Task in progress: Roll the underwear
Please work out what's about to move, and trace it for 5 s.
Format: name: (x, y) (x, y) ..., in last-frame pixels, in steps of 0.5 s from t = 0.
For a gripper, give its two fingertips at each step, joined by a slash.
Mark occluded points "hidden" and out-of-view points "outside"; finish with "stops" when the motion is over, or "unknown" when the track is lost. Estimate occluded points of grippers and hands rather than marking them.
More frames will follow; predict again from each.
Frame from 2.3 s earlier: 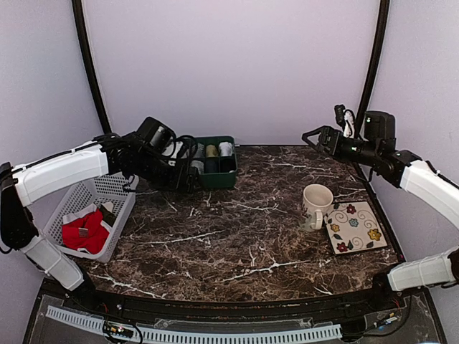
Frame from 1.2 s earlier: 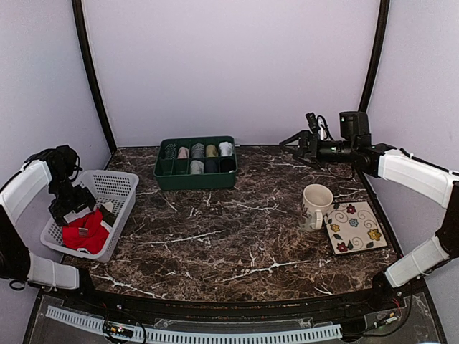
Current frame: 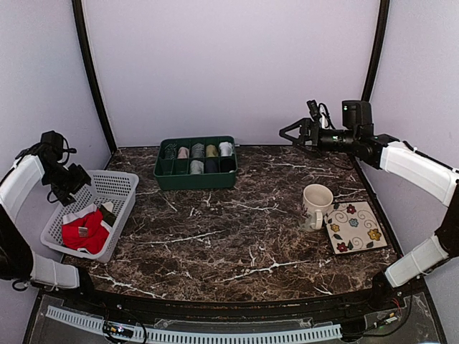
red underwear with white trim: (85, 231) (85, 231) (84, 220) (138, 226) (202, 235) (238, 240) (238, 240) (238, 240) (231, 240) (211, 250) (206, 253)
robot's left gripper: (76, 200)/(91, 184) (95, 217)/(108, 206) (94, 187)/(95, 186) (148, 87)/(149, 86) (162, 156)/(168, 151) (166, 206)/(178, 205) (197, 243)/(210, 247) (200, 242)/(210, 246) (197, 235)/(198, 235) (169, 249)/(169, 249) (163, 249)/(164, 249)
robot's right gripper: (280, 133)/(292, 144) (280, 132)/(292, 144) (280, 132)/(293, 143) (278, 133)/(291, 144) (279, 135)/(292, 145) (259, 176)/(271, 178) (262, 178)/(277, 176) (263, 180)/(278, 178) (263, 181)/(278, 178) (246, 191)/(256, 188) (216, 227)/(224, 220)

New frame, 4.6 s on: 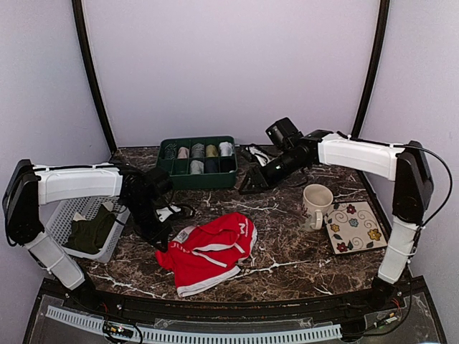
red underwear with white trim: (206, 252) (206, 253) (206, 250) (212, 211) (221, 188) (226, 218) (227, 235) (224, 233) stops
robot's left gripper: (165, 250)/(166, 251) (163, 249)/(163, 249) (164, 246)/(164, 246) (161, 212)/(161, 213) (159, 176)/(159, 177) (158, 183)/(168, 194) (158, 200)/(171, 203) (180, 245)/(190, 247) (167, 222)/(179, 225) (164, 209)/(178, 213) (158, 206)/(172, 209)
robot's right gripper: (240, 193)/(248, 190) (213, 233)/(222, 225) (223, 231)/(229, 225) (252, 168)/(253, 168) (276, 153)/(277, 153) (250, 161)/(275, 166) (253, 175)/(269, 176) (242, 198)/(255, 197) (249, 197)/(260, 195) (249, 199)/(258, 196) (250, 198)/(251, 198)

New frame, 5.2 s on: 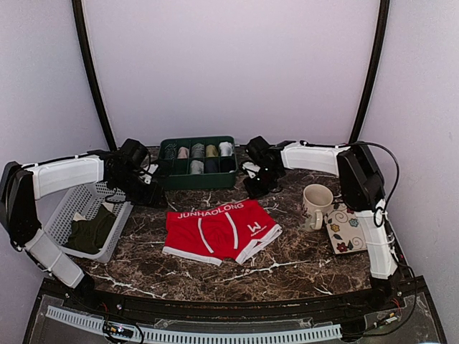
red underwear with white trim: (222, 231) (230, 223) (230, 223) (230, 223) (227, 207) (219, 174) (218, 197) (218, 209) (218, 227) (218, 240) (218, 241)
robot's left gripper: (153, 205)/(168, 206) (160, 206)/(172, 206) (173, 204)/(183, 203) (188, 203)/(192, 203) (179, 160)/(180, 159) (176, 143)/(177, 144) (168, 173)/(169, 174) (168, 179)/(169, 179) (163, 195)/(169, 197) (167, 208)/(179, 214) (176, 251)/(181, 254)
robot's right gripper: (251, 197)/(252, 196) (261, 182)/(261, 182) (263, 186)/(263, 186) (264, 186)/(264, 185) (272, 155)/(273, 155) (268, 135)/(268, 135) (271, 163)/(272, 162) (279, 169)/(279, 168) (267, 188)/(278, 184) (248, 210)/(258, 205) (254, 248)/(258, 245)

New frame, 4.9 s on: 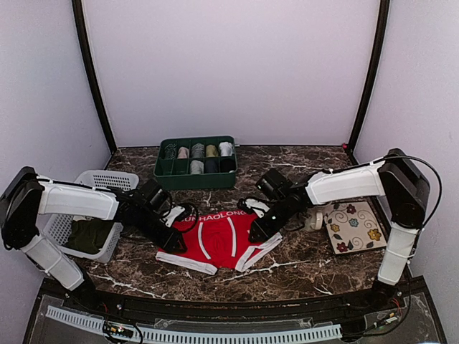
red underwear with white trim: (218, 240) (219, 248) (219, 248) (219, 248) (219, 248) (218, 248) (219, 249) (219, 249) (219, 249) (219, 236) (218, 237)
robot's left gripper: (179, 246)/(185, 249) (170, 241)/(174, 243) (197, 237)/(202, 243) (183, 243)/(190, 249) (177, 243)/(182, 249) (174, 234)/(177, 242) (174, 247)/(175, 255) (186, 231)/(189, 237) (177, 236)/(181, 240) (184, 204)/(190, 210) (172, 189)/(188, 197)
robot's right gripper: (250, 241)/(254, 238) (254, 266)/(257, 263) (253, 247)/(258, 243) (252, 264)/(257, 257) (253, 271)/(255, 268) (249, 258)/(249, 258) (254, 273)/(254, 273) (248, 247)/(254, 241) (253, 256)/(257, 252) (242, 256)/(247, 253) (243, 262)/(247, 259)

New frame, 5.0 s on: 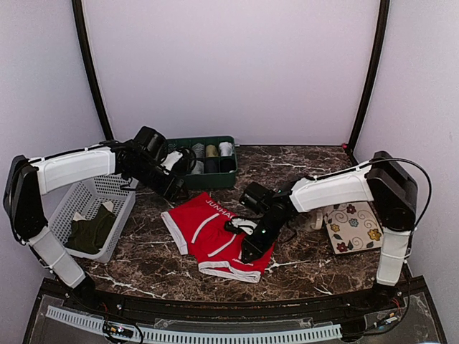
red underwear with white trim: (219, 236) (209, 256) (209, 256) (218, 256) (222, 256) (222, 255) (222, 255) (222, 255) (222, 255) (222, 254) (216, 235)
robot's left gripper: (172, 189)/(188, 197) (166, 196)/(187, 201) (175, 223)/(191, 226) (210, 232)/(222, 237) (200, 202)/(210, 208) (202, 190)/(210, 198) (202, 192)/(209, 200) (203, 193)/(209, 200) (206, 195)/(212, 202) (210, 201)/(211, 203) (208, 171)/(209, 171)
robot's right gripper: (243, 262)/(247, 259) (203, 294)/(207, 290) (214, 254)/(222, 250) (243, 201)/(257, 194) (222, 181)/(243, 168) (237, 201)/(248, 193) (244, 212)/(251, 207) (250, 212)/(253, 209) (252, 210)/(253, 210) (253, 210)/(253, 210) (251, 185)/(251, 185)

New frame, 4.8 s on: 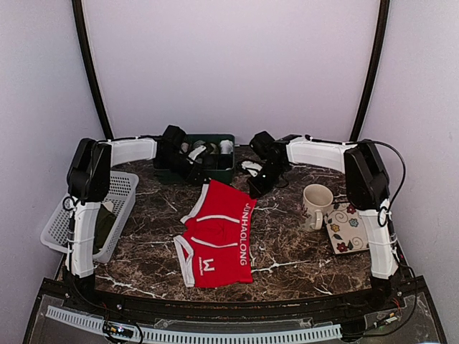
red underwear with white trim: (217, 235) (213, 234) (212, 235) (221, 230) (225, 231) (226, 235) (227, 235) (227, 237) stops
robot's left gripper: (208, 182)/(209, 182) (200, 186)/(201, 186) (194, 219)/(194, 220) (198, 212)/(199, 212) (199, 228)/(200, 228) (200, 242)/(201, 242) (200, 234)/(200, 235) (201, 246)/(202, 246) (196, 252)/(200, 256) (201, 235)/(206, 241) (204, 249)/(209, 255)
robot's right gripper: (252, 197)/(253, 196) (248, 194)/(248, 194) (237, 230)/(238, 230) (249, 214)/(249, 213) (251, 225)/(251, 224) (256, 239)/(256, 239) (255, 236)/(255, 236) (259, 239)/(259, 239) (256, 248)/(259, 244) (254, 236)/(259, 233) (255, 250)/(260, 245)

